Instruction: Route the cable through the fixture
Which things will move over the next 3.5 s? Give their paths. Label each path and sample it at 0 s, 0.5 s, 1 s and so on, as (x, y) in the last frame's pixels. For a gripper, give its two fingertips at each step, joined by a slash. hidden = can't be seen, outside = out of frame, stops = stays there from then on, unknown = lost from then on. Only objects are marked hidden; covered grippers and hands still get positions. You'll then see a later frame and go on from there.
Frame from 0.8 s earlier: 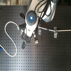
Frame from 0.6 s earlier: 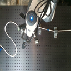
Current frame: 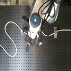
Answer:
white cable: (28, 34) (28, 34) (28, 34) (28, 35) (28, 35) (29, 36) stops
robot's right gripper: (36, 27)/(36, 27) (36, 28)/(36, 27) (36, 28)/(36, 28) (37, 28)/(37, 28) (38, 29)/(37, 29) (38, 31)/(38, 30) (38, 32)/(38, 32) (36, 32)/(36, 32)

